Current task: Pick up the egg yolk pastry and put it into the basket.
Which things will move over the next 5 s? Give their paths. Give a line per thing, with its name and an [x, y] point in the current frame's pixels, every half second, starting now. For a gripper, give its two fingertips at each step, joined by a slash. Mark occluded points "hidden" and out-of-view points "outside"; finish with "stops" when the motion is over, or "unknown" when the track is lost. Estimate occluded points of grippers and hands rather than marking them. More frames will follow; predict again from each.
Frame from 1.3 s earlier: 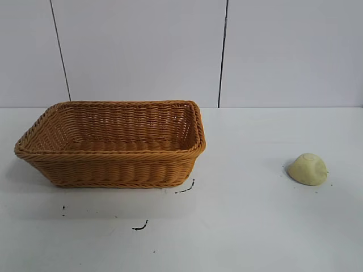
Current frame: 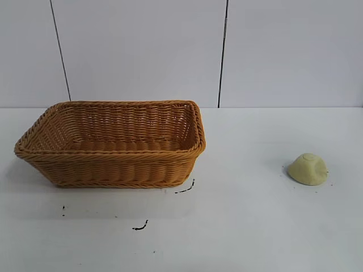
pale yellow egg yolk pastry: [308, 169] [308, 169] [308, 169] [308, 169] [308, 169] [308, 169] [309, 169] [313, 150] [319, 107] [326, 65] [292, 51]
black robot gripper: outside outside outside [300, 133]/[355, 133] [296, 151]/[349, 151] [287, 169]/[339, 170] [289, 174]/[331, 174] [299, 156]/[328, 153] [307, 114]/[334, 108] [315, 72]/[340, 63] [282, 59]/[305, 47]

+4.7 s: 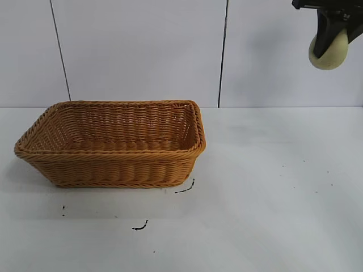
pale yellow egg yolk pastry: [328, 49] [258, 54] [151, 77] [135, 131] [131, 144] stops
black robot gripper: [318, 57]/[342, 46] [248, 63]/[271, 50] [143, 85]/[164, 72] [128, 138]/[146, 128] [111, 120]/[149, 112] [125, 70]/[170, 68] [208, 52]/[249, 53] [278, 48]/[320, 53] [303, 53]/[340, 59] [344, 58]/[362, 65] outside

